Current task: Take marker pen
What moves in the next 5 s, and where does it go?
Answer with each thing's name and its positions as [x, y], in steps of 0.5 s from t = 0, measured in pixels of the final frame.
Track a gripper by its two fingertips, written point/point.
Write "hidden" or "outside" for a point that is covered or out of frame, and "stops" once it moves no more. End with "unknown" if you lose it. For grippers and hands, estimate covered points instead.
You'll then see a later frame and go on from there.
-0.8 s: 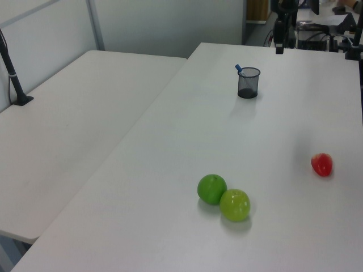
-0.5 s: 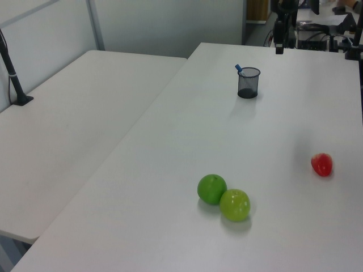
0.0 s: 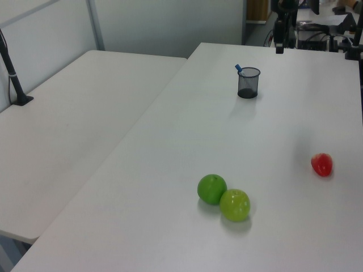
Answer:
blue-capped white marker pen: [246, 79] [246, 79] [246, 79] [246, 79] [246, 79] [246, 79] [246, 79] [246, 79] [246, 79] [246, 79] [246, 70]
gripper: [284, 41]/[279, 53] [285, 39]/[280, 51] [277, 33]/[271, 44] [263, 35]/[255, 46] [248, 45]/[240, 57] [242, 56]/[234, 67] [240, 62]/[235, 70] [240, 65]/[237, 69] [240, 67]/[237, 70] [239, 67]/[238, 69] [239, 64]/[237, 66]

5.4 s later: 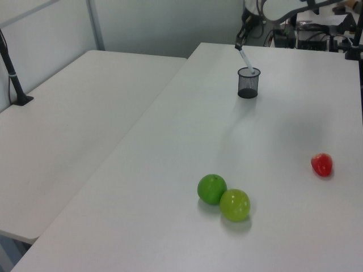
blue-capped white marker pen: [246, 60] [249, 41] [250, 58] [260, 79] [267, 102] [265, 117] [261, 125] [261, 125] [262, 121] [265, 113] [267, 107]
gripper: [239, 48]/[237, 50] [242, 23]/[240, 25] [240, 42]/[239, 44] [247, 66]/[246, 69] [252, 92]/[251, 94] [249, 111]/[248, 114] [246, 117]/[245, 119] [246, 115]/[244, 120] [247, 107]/[241, 121] [247, 89]/[241, 102] [272, 46]/[265, 57]

